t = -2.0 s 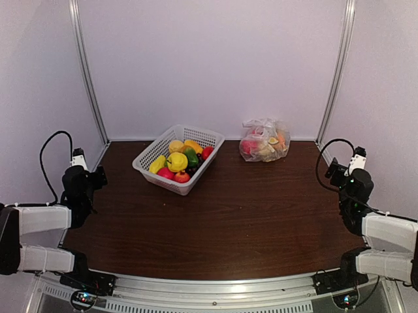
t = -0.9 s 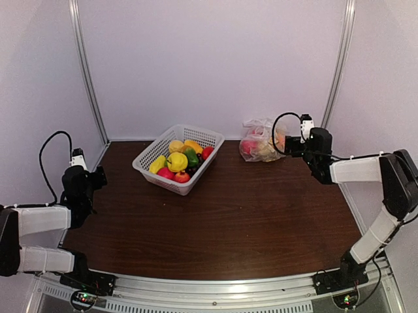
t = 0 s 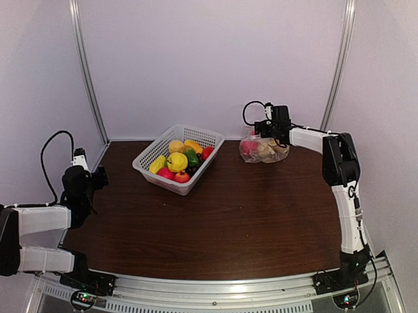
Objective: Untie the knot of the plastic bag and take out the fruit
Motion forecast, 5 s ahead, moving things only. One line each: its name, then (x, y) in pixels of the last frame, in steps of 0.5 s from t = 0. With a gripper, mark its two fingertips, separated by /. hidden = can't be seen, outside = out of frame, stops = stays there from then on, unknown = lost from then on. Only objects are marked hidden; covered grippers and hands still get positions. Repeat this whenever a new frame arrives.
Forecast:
clear plastic bag of fruit: (264, 145) (260, 144) (262, 141) (269, 131) (258, 173) (239, 208) (218, 228) (220, 231) (223, 232) stops
robot's left gripper: (78, 171)/(101, 166) (78, 171)/(101, 166) (77, 169)/(100, 164) (84, 145)/(104, 138) (130, 125)/(147, 131) (142, 143)/(155, 151) (147, 150)/(160, 157) (151, 149)/(165, 161) (181, 175)/(189, 192) (212, 224)/(217, 240) (212, 229)/(218, 245)
robot's right gripper: (257, 128)/(276, 127) (263, 132)/(263, 132) (266, 126)/(266, 126) (278, 105)/(279, 105) (261, 146)/(262, 146) (245, 190)/(246, 189) (218, 202)/(219, 202) (209, 202)/(229, 194) (236, 196)/(262, 189) (242, 204)/(265, 200) (243, 203)/(265, 200)

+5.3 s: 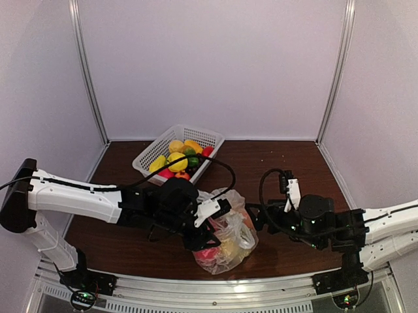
clear plastic bag of fruit: (224, 233) (223, 233) (223, 233) (223, 232) (224, 230) (228, 219) (230, 221) (232, 222) stops
robot's left gripper: (214, 232)/(219, 244) (217, 236)/(217, 236) (215, 234)/(215, 234) (215, 233)/(215, 233) (214, 231)/(215, 231) (212, 219)/(212, 219) (209, 213)/(213, 219) (233, 198)/(242, 213) (233, 208)/(242, 221) (237, 215)/(237, 215) (236, 214)/(236, 215)
robot's right gripper: (246, 205)/(268, 202) (247, 196)/(267, 197) (220, 193)/(237, 194) (221, 195)/(228, 196) (227, 192)/(227, 192) (249, 183)/(249, 183) (253, 191)/(253, 191) (251, 189)/(251, 189) (248, 192)/(248, 192) (249, 192)/(250, 192) (257, 185)/(266, 185)

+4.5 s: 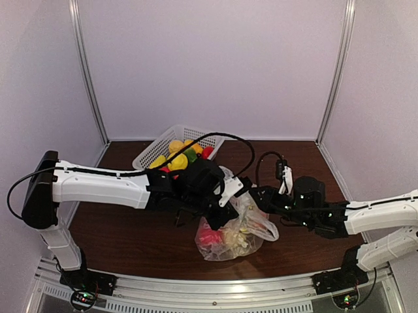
clear plastic bag of fruit: (233, 224) (232, 224) (232, 223) (233, 220) (237, 217) (240, 217) (241, 218) stops
robot's left gripper: (236, 215)/(236, 215) (236, 215)/(236, 215) (235, 216)/(235, 216) (235, 214)/(235, 214) (233, 204)/(233, 204) (229, 203)/(229, 203) (230, 206)/(230, 206) (229, 207)/(229, 207) (229, 207)/(229, 207) (229, 207)/(229, 207) (228, 200)/(228, 200)
robot's right gripper: (250, 190)/(254, 191) (255, 189)/(265, 189) (246, 205)/(252, 203) (250, 200)/(250, 200) (268, 194)/(268, 194) (275, 198)/(275, 198) (266, 185)/(278, 185) (252, 194)/(268, 191) (257, 193)/(264, 192) (264, 192)/(264, 192) (281, 190)/(281, 190)

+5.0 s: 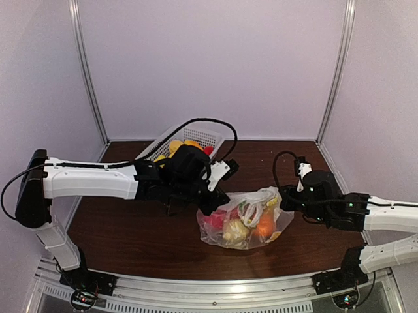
clear plastic bag of fruit: (244, 219) (243, 220) (241, 221) (240, 221) (242, 219) (242, 216) (242, 214) (242, 214) (242, 214) (242, 214) (246, 204)
robot's left gripper: (228, 200)/(228, 200) (224, 200)/(227, 203) (234, 189)/(244, 204) (241, 199)/(247, 209) (240, 200)/(240, 200) (233, 189)/(233, 189) (228, 187)/(228, 187) (229, 189)/(229, 189) (229, 189)/(229, 189) (229, 189)/(229, 189) (225, 178)/(225, 178)
robot's right gripper: (281, 190)/(281, 190) (276, 192)/(276, 192) (266, 193)/(266, 193) (267, 191)/(267, 191) (276, 189)/(276, 189) (288, 188)/(288, 188) (292, 196)/(293, 196) (280, 171)/(294, 171) (263, 178)/(278, 174) (265, 181)/(272, 179) (296, 163)/(296, 163)

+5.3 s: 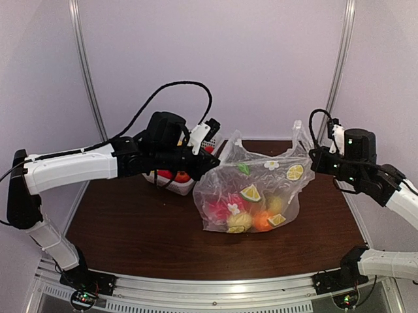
clear plastic bag of fruit: (251, 190) (247, 198) (247, 199) (249, 197) (250, 195) (244, 201) (244, 207) (243, 207) (241, 209) (241, 194) (242, 168)
robot's left gripper: (218, 162)/(218, 162) (213, 158)/(226, 168) (229, 138)/(250, 146) (241, 147)/(241, 148) (218, 144)/(218, 144) (211, 145)/(211, 145) (213, 152)/(213, 152) (215, 152)/(215, 152) (216, 156)/(216, 156) (190, 145)/(190, 145) (185, 109)/(185, 109)
robot's right gripper: (311, 153)/(311, 153) (296, 166)/(296, 166) (292, 168)/(292, 168) (300, 169)/(300, 169) (311, 168)/(311, 168) (302, 163)/(313, 160) (290, 159)/(300, 147) (284, 169)/(286, 152) (267, 177)/(268, 164) (291, 131)/(291, 131) (310, 83)/(310, 83)

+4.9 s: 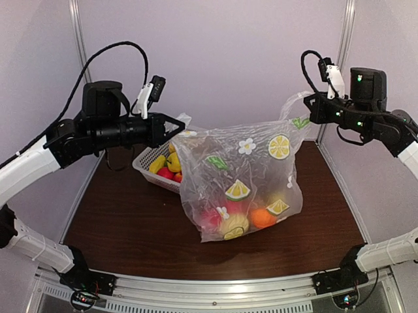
clear plastic bag of fruit: (240, 176) (247, 148) (255, 202) (270, 204) (279, 210) (278, 212) (271, 209) (264, 209) (265, 210) (264, 212) (263, 213)
robot's left gripper: (183, 126)/(183, 126) (199, 101)/(199, 102) (203, 202)/(205, 205) (184, 192)/(197, 200) (205, 201)/(223, 211) (220, 196)/(233, 200) (209, 186)/(209, 186) (201, 175)/(201, 175) (206, 182)/(206, 182) (207, 183)/(207, 183) (210, 180)/(210, 181)
robot's right gripper: (306, 100)/(306, 100) (311, 80)/(311, 80) (302, 186)/(307, 187) (318, 151)/(335, 154) (308, 168)/(326, 168) (305, 174)/(322, 175) (305, 165)/(319, 167) (315, 158)/(320, 155) (287, 155)/(303, 153) (258, 188)/(274, 177) (249, 202)/(264, 192)

